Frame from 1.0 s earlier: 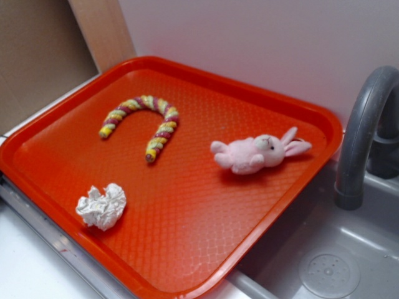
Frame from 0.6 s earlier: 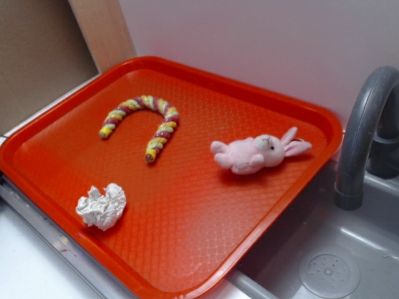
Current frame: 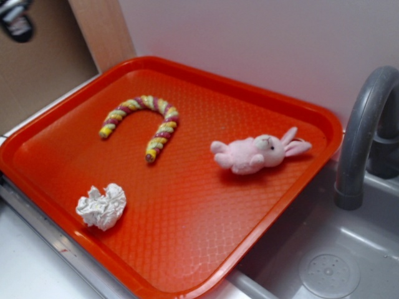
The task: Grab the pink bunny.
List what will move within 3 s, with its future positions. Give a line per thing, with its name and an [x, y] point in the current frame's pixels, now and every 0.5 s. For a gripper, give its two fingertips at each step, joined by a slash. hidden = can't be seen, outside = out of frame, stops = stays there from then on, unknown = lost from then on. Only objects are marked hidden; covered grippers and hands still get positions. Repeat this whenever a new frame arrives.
pink plush bunny: [257, 153] [257, 153] [257, 153] [258, 153] [264, 154] [227, 149] [160, 86]
black robot gripper: [24, 40]/[14, 20] [145, 65]/[128, 48] [225, 131]/[205, 106] [255, 186]/[238, 148] [265, 201]/[248, 156] [230, 191]/[215, 154] [172, 118]/[156, 97]

